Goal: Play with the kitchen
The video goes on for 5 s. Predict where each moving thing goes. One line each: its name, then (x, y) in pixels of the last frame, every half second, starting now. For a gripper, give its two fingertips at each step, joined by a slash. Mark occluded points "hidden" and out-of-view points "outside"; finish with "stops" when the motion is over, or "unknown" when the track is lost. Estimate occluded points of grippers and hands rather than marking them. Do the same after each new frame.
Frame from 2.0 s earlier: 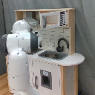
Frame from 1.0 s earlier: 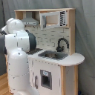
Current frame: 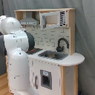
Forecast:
gripper: (28, 42)/(21, 47) (26, 40)/(20, 45) (25, 38)/(18, 44) (24, 36)/(18, 42) (25, 32)/(18, 39) (26, 28)/(19, 36) (25, 24)/(19, 32) (25, 31)/(18, 38) (21, 36)/(15, 43) (17, 42)/(12, 48) (14, 48)/(10, 53)

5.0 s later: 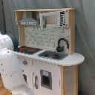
gripper: (14, 48)/(10, 53) (11, 54)/(7, 58) (9, 60)/(5, 64) (7, 66)/(4, 69) (6, 70)/(3, 74) (5, 75)/(3, 78) (5, 79)/(3, 81) (5, 82)/(4, 85) (6, 85)/(5, 87) (6, 87)/(6, 89) (7, 88)/(7, 90)

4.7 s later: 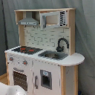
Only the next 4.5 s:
gripper: (7, 87)/(6, 89) (7, 88)/(7, 90) (8, 89)/(8, 91) (8, 88)/(9, 90) (7, 87)/(9, 89) (7, 85)/(9, 87) (5, 83)/(8, 85) (3, 81)/(7, 83) (1, 78)/(6, 81) outside/(4, 79)

